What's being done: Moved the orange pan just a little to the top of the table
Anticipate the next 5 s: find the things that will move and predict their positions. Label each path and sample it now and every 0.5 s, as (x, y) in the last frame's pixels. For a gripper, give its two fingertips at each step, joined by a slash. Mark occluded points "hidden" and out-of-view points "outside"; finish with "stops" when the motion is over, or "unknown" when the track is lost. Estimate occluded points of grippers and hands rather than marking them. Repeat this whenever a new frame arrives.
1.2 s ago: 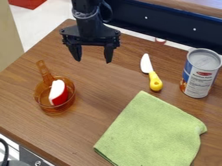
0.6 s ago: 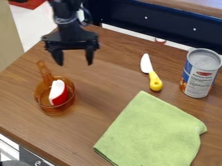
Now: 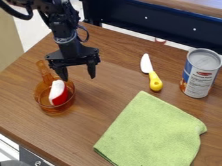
orange transparent pan: (53, 91) (53, 91) (53, 91) (53, 91) (53, 91) (55, 88) (57, 82) (65, 70) (81, 58) (95, 57) (104, 57)
red and white toy food wedge: (58, 93) (58, 93) (58, 93) (56, 93) (55, 93) (54, 90) (54, 85) (62, 72) (79, 61) (94, 59) (105, 59)
black robot gripper: (65, 81)/(93, 78) (69, 82)/(96, 78) (69, 85)/(97, 82) (68, 88)/(95, 84) (66, 90)/(94, 87) (70, 90)/(85, 89) (73, 86)/(79, 85) (82, 71)/(87, 69) (96, 55)/(100, 53) (106, 51)/(109, 49) (113, 51)/(116, 49)

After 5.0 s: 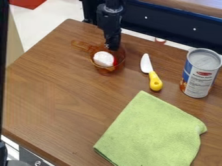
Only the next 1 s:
black robot gripper: (113, 51)/(116, 49) (112, 51)/(117, 45) (107, 43)/(120, 32)

